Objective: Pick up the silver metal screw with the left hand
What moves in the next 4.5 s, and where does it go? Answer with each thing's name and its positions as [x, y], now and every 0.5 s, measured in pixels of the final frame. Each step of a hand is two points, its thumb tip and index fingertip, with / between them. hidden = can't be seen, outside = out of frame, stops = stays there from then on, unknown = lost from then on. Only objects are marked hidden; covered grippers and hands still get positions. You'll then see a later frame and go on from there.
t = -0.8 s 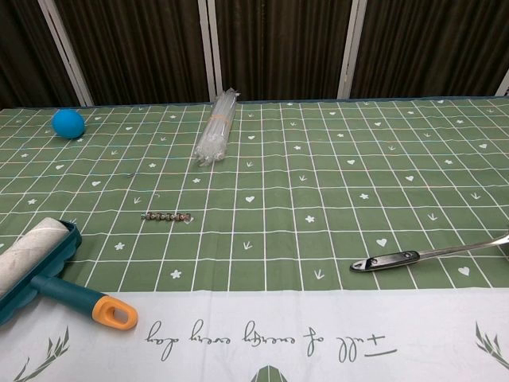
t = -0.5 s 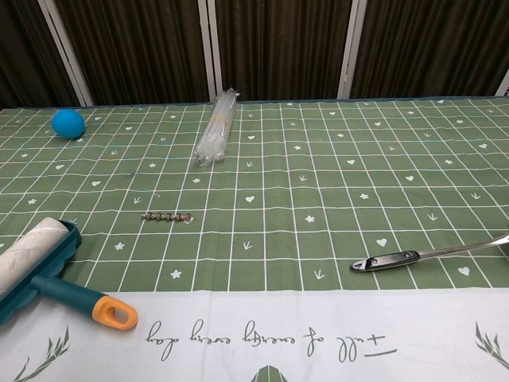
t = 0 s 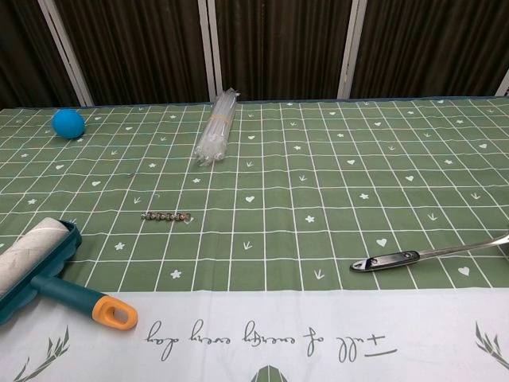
silver metal screw: [166, 216] [166, 216] [166, 216] [166, 216] [166, 216] [166, 216] [166, 212] [151, 184] [120, 142] [105, 127]
five-fingered robot hand: outside outside [113, 202]/[115, 188] [130, 212]/[131, 203] [141, 216]/[141, 209] [145, 219]/[145, 212] [145, 213]/[146, 207] [131, 178]/[134, 171] [101, 130]/[106, 123] [86, 114]/[91, 107]

